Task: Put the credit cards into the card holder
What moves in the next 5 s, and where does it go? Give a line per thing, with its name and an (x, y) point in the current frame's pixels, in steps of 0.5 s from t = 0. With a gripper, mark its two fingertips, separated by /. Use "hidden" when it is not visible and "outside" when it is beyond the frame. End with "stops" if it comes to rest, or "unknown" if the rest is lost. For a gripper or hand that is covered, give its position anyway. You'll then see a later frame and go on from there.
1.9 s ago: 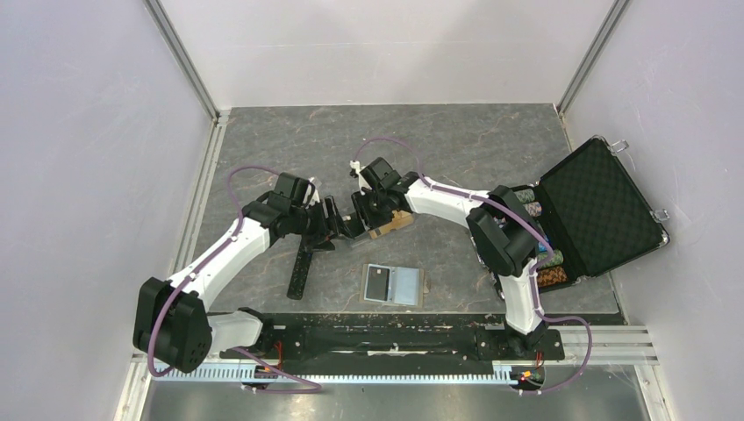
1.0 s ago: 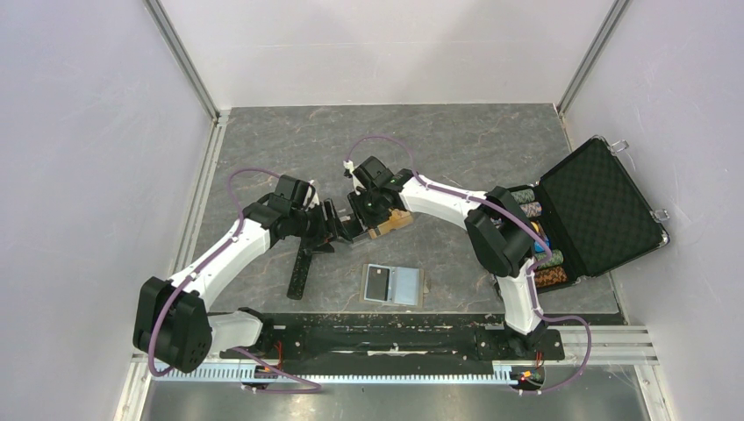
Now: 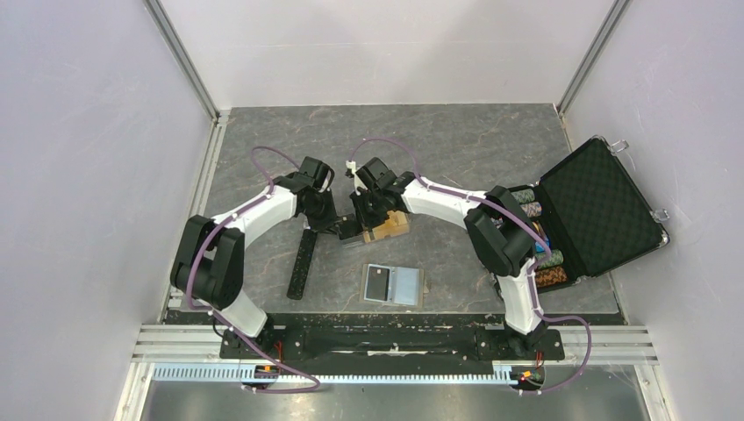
clear tray of black and orange cards: (373, 227) (372, 228) (372, 228) (370, 234) (369, 243) (369, 249) (368, 245) stops
black credit card: (349, 227) (346, 227) (346, 227) (345, 232) (343, 243) stops
robot's left gripper: (338, 231)/(339, 231) (336, 231)/(336, 231) (336, 231)/(336, 231) (334, 234)/(334, 234) (332, 250)/(332, 250) (333, 255)/(333, 255) (333, 254)/(333, 254) (330, 253)/(330, 253) (329, 251)/(335, 248) (328, 248)/(329, 247) (329, 248)/(329, 248)
robot's right gripper: (359, 230)/(359, 230) (356, 227)/(356, 227) (355, 230)/(358, 229) (354, 234)/(354, 234) (344, 245)/(344, 245) (357, 246)/(364, 245) (358, 236)/(378, 232) (356, 239)/(375, 235) (350, 244)/(367, 240) (343, 245)/(359, 241) (343, 253)/(354, 250)

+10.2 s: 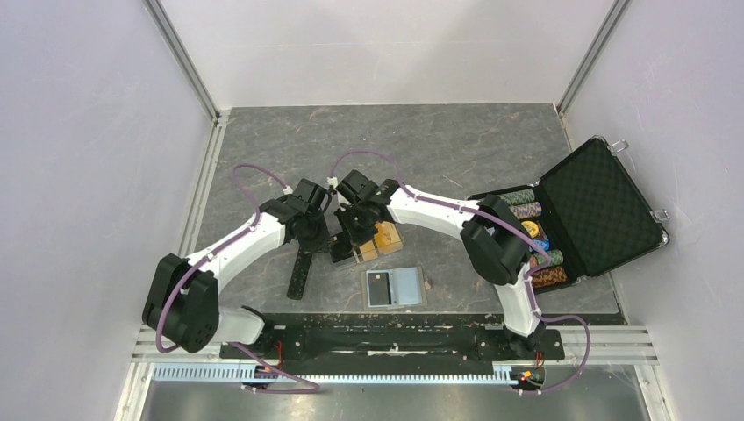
black credit card: (341, 248) (340, 246) (339, 244) (339, 241) (339, 241) (339, 241) (339, 241) (339, 241) (341, 237) (355, 221) (379, 217)
robot's left gripper: (329, 249)/(329, 249) (329, 249)/(329, 249) (329, 249)/(329, 249) (329, 249)/(329, 249) (329, 249)/(329, 249) (329, 249)/(329, 249) (329, 249)/(329, 249) (329, 249)/(329, 249) (329, 249)/(329, 249) (327, 222)/(348, 214) (358, 225)/(371, 218)
robot's right gripper: (348, 249)/(349, 249) (348, 248)/(348, 248) (337, 247)/(339, 247) (333, 248)/(339, 246) (332, 248)/(338, 247) (332, 249)/(344, 246) (333, 248)/(338, 247) (342, 251)/(344, 250) (341, 251)/(341, 251) (357, 224)/(357, 224) (392, 224)/(392, 224)

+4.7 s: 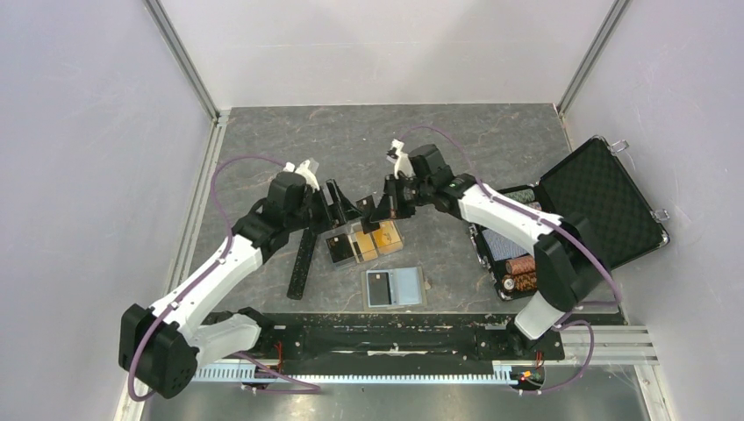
black credit card: (367, 213) (386, 219) (389, 219) (384, 229) (380, 261) (379, 284) (389, 283) (392, 281) (394, 282) (400, 285) (402, 286)
robot's left gripper: (343, 221)/(362, 213) (368, 225)/(378, 219) (388, 225)/(388, 225) (384, 230)/(384, 230) (384, 267)/(384, 267) (378, 286)/(378, 286) (390, 283)/(390, 283) (392, 281)/(392, 281) (394, 282)/(394, 282) (401, 285)/(401, 285) (402, 287)/(402, 287)
robot's right gripper: (372, 219)/(372, 219) (396, 229)/(396, 229) (394, 229)/(394, 229) (398, 236)/(414, 238) (423, 278)/(445, 278) (429, 285)/(442, 285) (433, 289)/(438, 289) (436, 291)/(436, 291) stops

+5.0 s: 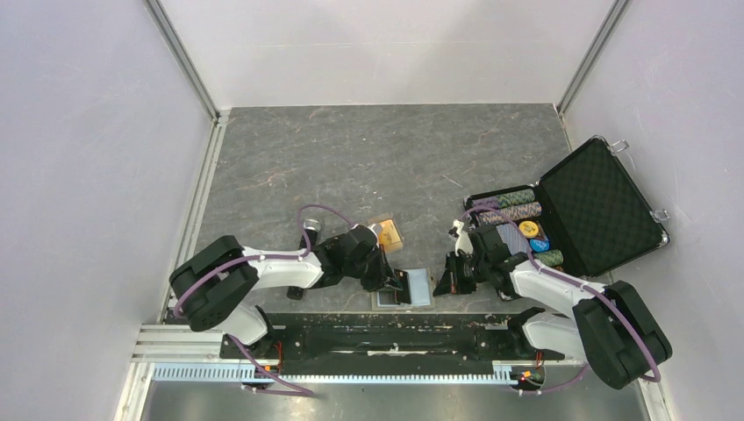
robot's left gripper: (402, 287)/(402, 287) (407, 287)/(407, 287) (396, 292)/(412, 290) (393, 291)/(415, 291) (387, 291)/(415, 293) (380, 288)/(408, 290) (384, 291)/(409, 293) (404, 292)/(422, 294) (407, 286)/(426, 287) (385, 269)/(402, 265) (354, 246)/(367, 237)

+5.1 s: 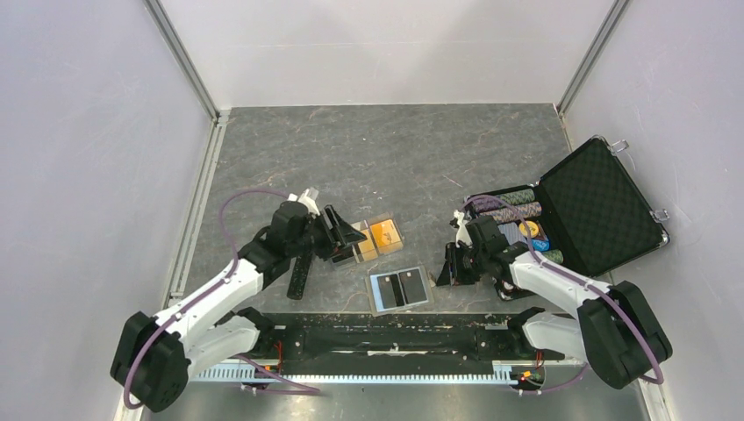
black credit card: (412, 285) (412, 285) (412, 285) (412, 285) (413, 285) (415, 283) (426, 279) (431, 275) (436, 271) (431, 272) (415, 278)
card holder with pale blue sleeves: (399, 288) (399, 288) (399, 288) (399, 288) (401, 287) (406, 283) (421, 279) (428, 275) (432, 272) (424, 273) (407, 279)
robot's left gripper: (352, 245)/(365, 237) (345, 257)/(358, 250) (369, 290)/(381, 287) (362, 295)/(377, 291) (372, 290)/(387, 286) (387, 281)/(401, 277) (414, 274)/(429, 270) (416, 273)/(431, 269) (419, 274)/(422, 273) (408, 272)/(408, 272) (384, 277)/(384, 277)
robot's right gripper: (437, 283)/(442, 283) (434, 280)/(447, 279) (428, 268)/(444, 266) (424, 288)/(426, 288) (426, 289)/(426, 289) (426, 289)/(426, 289) (422, 283)/(432, 282) (419, 278)/(439, 276) (427, 271)/(449, 271) stops

